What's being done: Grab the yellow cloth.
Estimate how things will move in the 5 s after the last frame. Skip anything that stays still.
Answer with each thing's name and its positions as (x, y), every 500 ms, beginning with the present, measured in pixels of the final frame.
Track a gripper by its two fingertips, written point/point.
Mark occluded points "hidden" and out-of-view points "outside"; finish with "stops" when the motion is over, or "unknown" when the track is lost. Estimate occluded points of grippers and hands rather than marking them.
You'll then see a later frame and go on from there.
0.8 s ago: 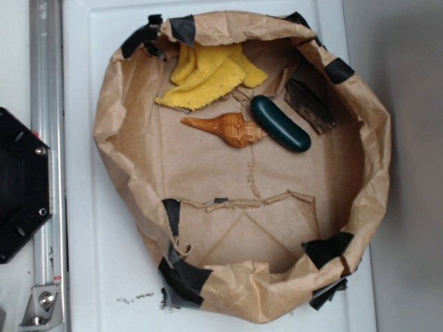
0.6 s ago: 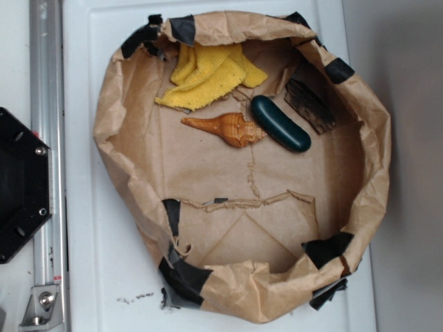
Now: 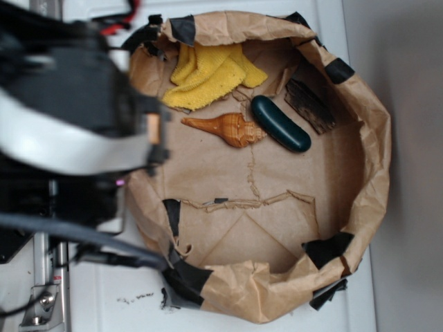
dark green toy cucumber: (280, 124) (280, 124) hidden hidden hidden (298, 130) stops
orange spiral seashell: (229, 129) hidden hidden hidden hidden (234, 124) (236, 115) (238, 110) (241, 108) stops
black robot gripper: (104, 93)/(104, 176) (193, 82)/(187, 156) (248, 77)/(230, 143) (268, 81)/(245, 135) (271, 85)/(249, 131) (266, 75)/(240, 124) (256, 61)/(224, 115) (247, 52)/(214, 105) (238, 47)/(207, 97) (233, 50)/(207, 93) (231, 59)/(213, 90)

